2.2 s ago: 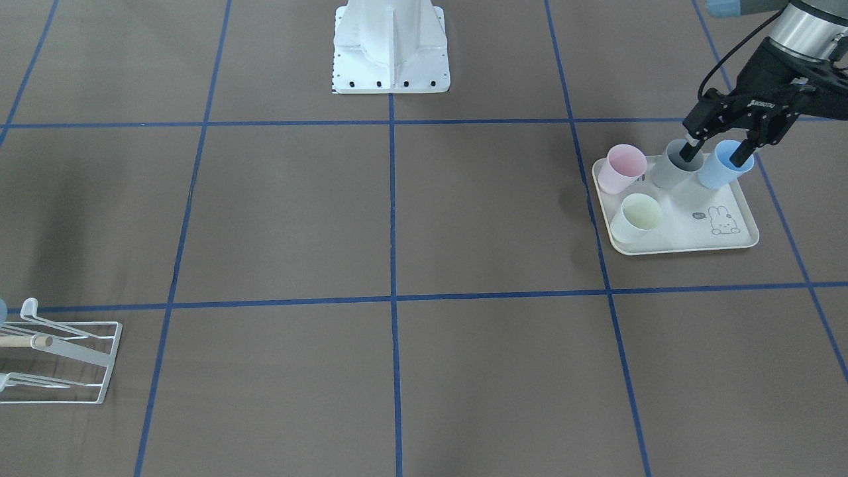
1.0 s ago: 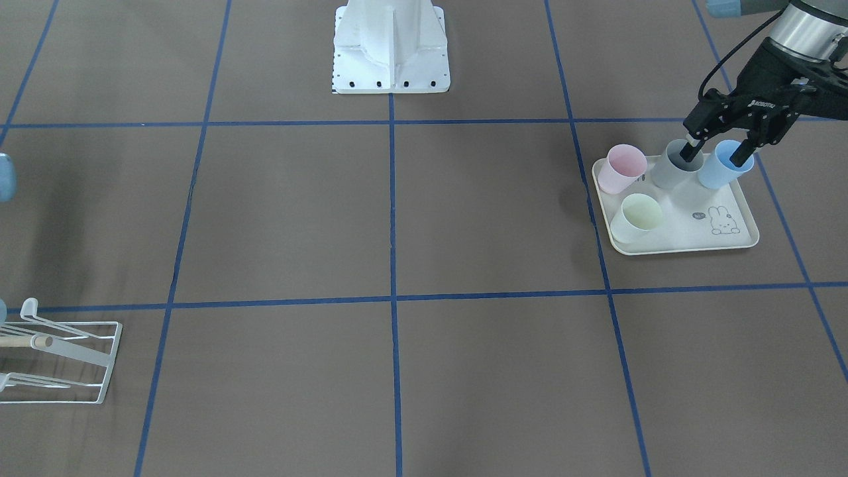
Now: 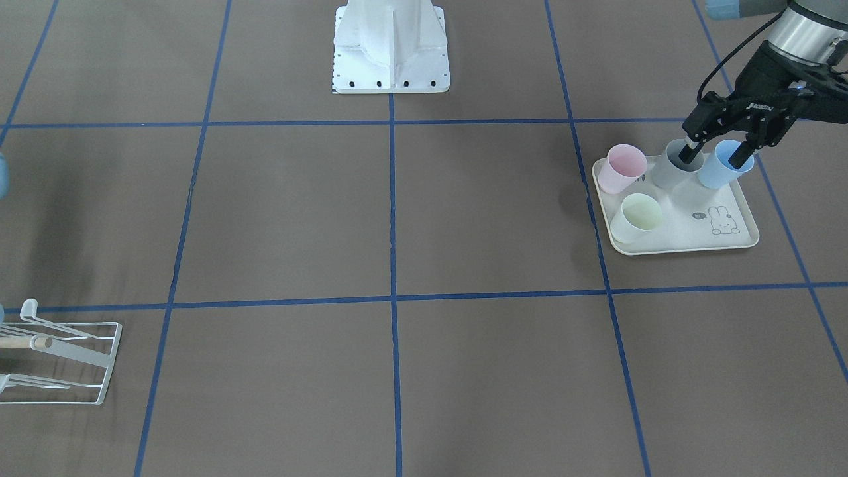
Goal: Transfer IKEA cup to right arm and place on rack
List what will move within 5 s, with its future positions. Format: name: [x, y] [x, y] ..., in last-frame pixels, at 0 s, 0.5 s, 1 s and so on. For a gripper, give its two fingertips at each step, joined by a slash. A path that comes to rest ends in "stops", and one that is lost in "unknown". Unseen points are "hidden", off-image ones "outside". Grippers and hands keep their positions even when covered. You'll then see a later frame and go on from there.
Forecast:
pale green cup: [636, 217] [636, 217] [636, 217] [635, 216] [634, 215] [633, 213] [679, 214] [706, 213] [660, 207] [614, 200] [576, 178]
robot's left gripper: [731, 166]/[685, 161] [725, 187]/[680, 185] [713, 207]/[669, 206] [682, 215]/[641, 213] [665, 218]/[638, 217] [651, 213]/[650, 213] [698, 200]/[697, 200] [735, 214]/[733, 214] [705, 223]/[704, 223] [621, 212]/[621, 212] [570, 156]/[571, 156]
robot's right gripper: outside outside outside outside outside outside outside [104, 250]/[69, 282] [227, 209]/[198, 242] [318, 170]/[293, 205] [394, 114]/[373, 157]

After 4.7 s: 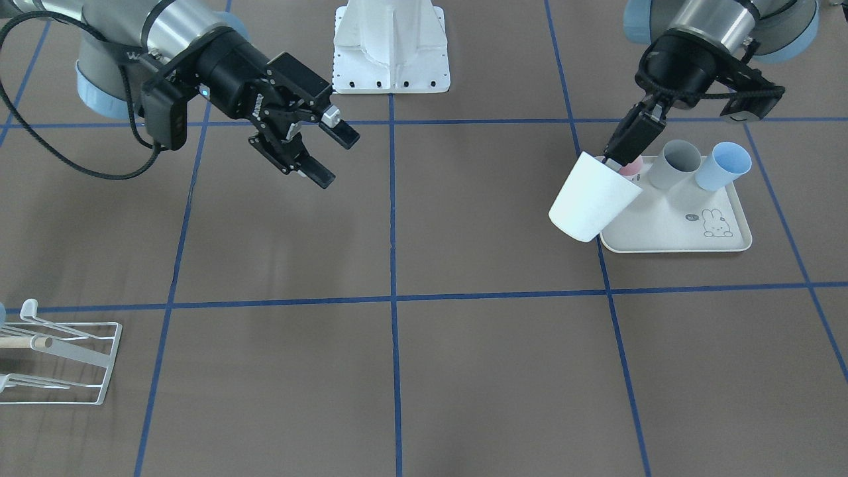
pale green cup: [594, 197] [561, 163] [529, 129] [499, 104] [479, 100] [466, 97] [457, 94] [451, 91] [443, 98] [435, 104] [334, 161]
robot's left gripper: [594, 190]/[594, 190] [558, 134]/[559, 134] [524, 117]/[526, 117] [481, 103]/[483, 103] [461, 102]/[463, 102] [452, 99]/[453, 99] [444, 94]/[446, 94] [441, 92]/[442, 92] [436, 87]/[462, 85] [472, 69]/[510, 57] [520, 73]/[548, 54]
robot's right gripper: [357, 145]/[334, 183] [416, 94]/[396, 140] [440, 68]/[424, 119] [449, 73]/[432, 121] [454, 75]/[437, 122] [460, 85]/[442, 130] [462, 92]/[443, 136] [467, 101]/[451, 135] [467, 104]/[453, 136] [440, 117]/[427, 153] [331, 177]/[320, 210]

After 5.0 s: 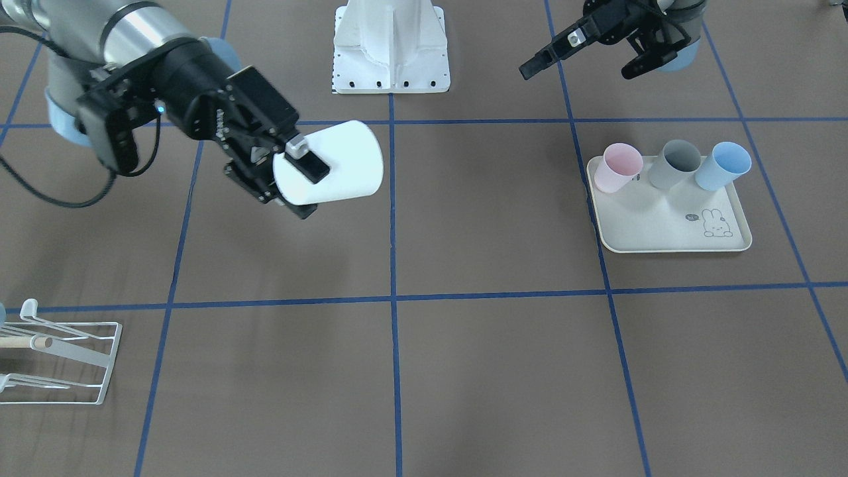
pale green cup: [330, 163] [149, 246] hidden hidden hidden hidden [4, 301] stops
robot's left gripper: [523, 74]/[550, 55] [611, 107]/[621, 83] [677, 125]/[674, 102] [726, 132]/[713, 112] [734, 134]/[720, 114] stops
robot's right gripper: [324, 181]/[313, 213] [144, 276]/[124, 295] outside outside outside outside outside outside outside stops

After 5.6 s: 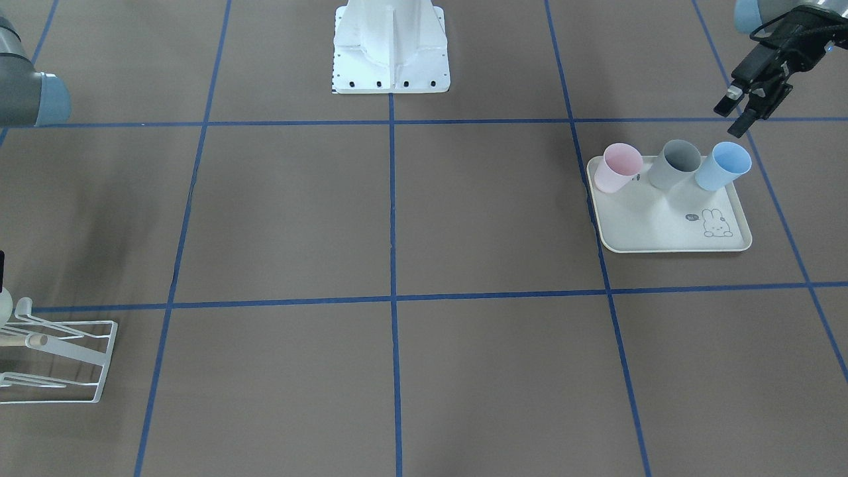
pale green cup: [0, 305] [0, 307] [0, 309] [0, 307] [0, 305] [0, 306] [0, 307] [0, 310] [0, 313] [3, 318] [7, 323]
white wire rack: [44, 355] [44, 355] [44, 355] [42, 354] [40, 354] [35, 354] [31, 355] [30, 359] stops

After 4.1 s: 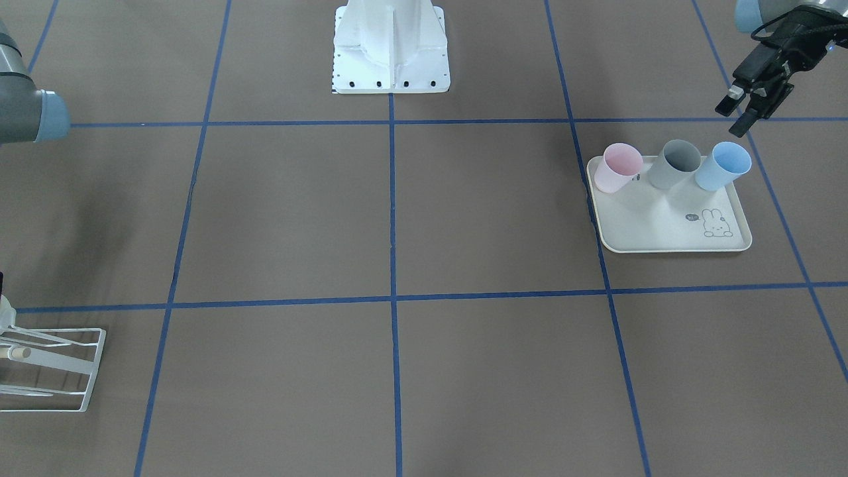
pale green cup: [0, 314] [4, 319] [8, 324] stops
robot's left gripper: [734, 135]/[720, 115] [734, 135]/[720, 115] [733, 134]/[719, 114] [774, 131]/[751, 112] [836, 131]/[796, 119] [840, 135]/[794, 126] [817, 153]/[771, 143] [800, 164]/[756, 153] [783, 165]/[741, 152] [769, 169]/[736, 159] [743, 168]/[741, 167]
robot's right gripper: outside outside outside outside [4, 233]/outside [41, 215]/outside [56, 213]/[4, 234] stops

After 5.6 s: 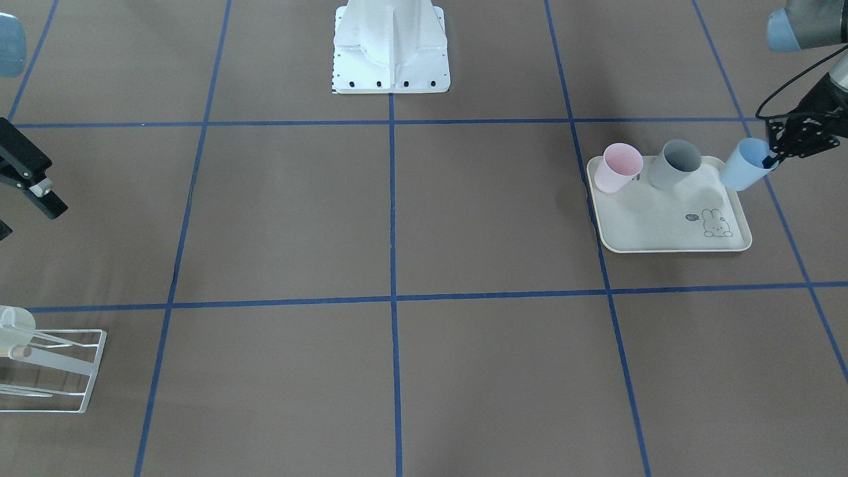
light blue cup: [747, 164] hidden hidden [810, 224] [714, 194] [609, 161] [560, 144] [508, 126] [458, 109] [434, 99] [417, 91]
robot's left gripper: [768, 166]/[767, 166] outside outside outside [703, 191]/[704, 191] [605, 163]/[605, 163] [574, 143]/[575, 143] [492, 131]/[493, 130] [442, 112]/[443, 112] [419, 99]/[420, 98] [413, 99]/[415, 98]
robot's right gripper: [59, 216]/[7, 237] [62, 215]/[9, 238] [86, 213]/[33, 238] [141, 212]/[92, 241] [229, 191]/[185, 224] [338, 144]/[308, 185] [412, 104]/[393, 152] [422, 92]/[410, 139] [426, 96]/[416, 141] [426, 98]/[416, 142] [430, 102]/[421, 139]

